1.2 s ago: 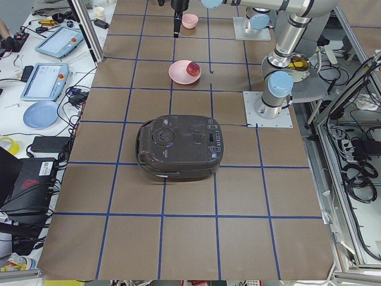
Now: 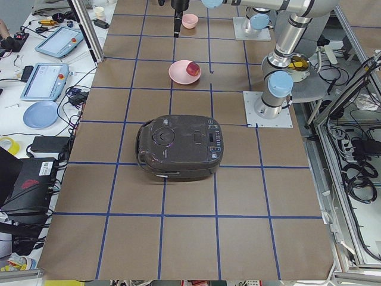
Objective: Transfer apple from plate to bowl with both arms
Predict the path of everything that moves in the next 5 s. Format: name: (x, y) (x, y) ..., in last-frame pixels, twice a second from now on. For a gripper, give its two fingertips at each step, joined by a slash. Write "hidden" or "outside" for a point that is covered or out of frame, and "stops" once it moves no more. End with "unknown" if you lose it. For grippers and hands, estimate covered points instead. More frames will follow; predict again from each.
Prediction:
red apple: (193, 69) (193, 69) (193, 69) (193, 69) (193, 69) (193, 69) (193, 68) (193, 67) (189, 64) (185, 59) (182, 51)
small pink bowl: (190, 21) hidden hidden hidden hidden hidden hidden (189, 21) (185, 20) (184, 24) (187, 35)
left gripper: (161, 6)/(161, 4) outside outside outside outside (184, 11)/(184, 9) (186, 14)/(186, 12) (188, 17)/(188, 15) (184, 16)/(184, 14) (183, 20)/(183, 18) (186, 30)/(186, 29)
right gripper: (176, 38)/(176, 35) (179, 47)/(179, 43) (183, 56)/(183, 52) (186, 64)/(186, 60) (192, 68)/(190, 64) (195, 71)/(193, 66) (196, 71)/(193, 65) (196, 71)/(192, 65) (193, 67)/(188, 62) (190, 62)/(184, 57) (187, 54)/(180, 50)

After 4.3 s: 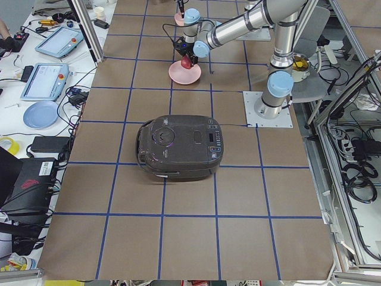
red apple: (187, 62) (183, 54) (180, 47) (182, 42) (185, 42) (187, 44) stops
small pink bowl: (182, 19) (186, 30) (190, 41) (190, 45) stops
left gripper: (182, 16)/(182, 14) (185, 26)/(185, 24) (188, 36)/(188, 35) (189, 40)/(189, 38) (187, 38)/(187, 35) (184, 33)/(184, 30) (179, 26)/(179, 23) (171, 16)/(171, 14) outside outside outside
right gripper: (192, 65)/(185, 60) (189, 57)/(181, 53) (186, 49)/(178, 45) (188, 44)/(179, 40) (190, 44)/(182, 40) (193, 46)/(184, 42) (191, 43)/(185, 39) (185, 35)/(185, 30) (182, 31)/(184, 26) stops

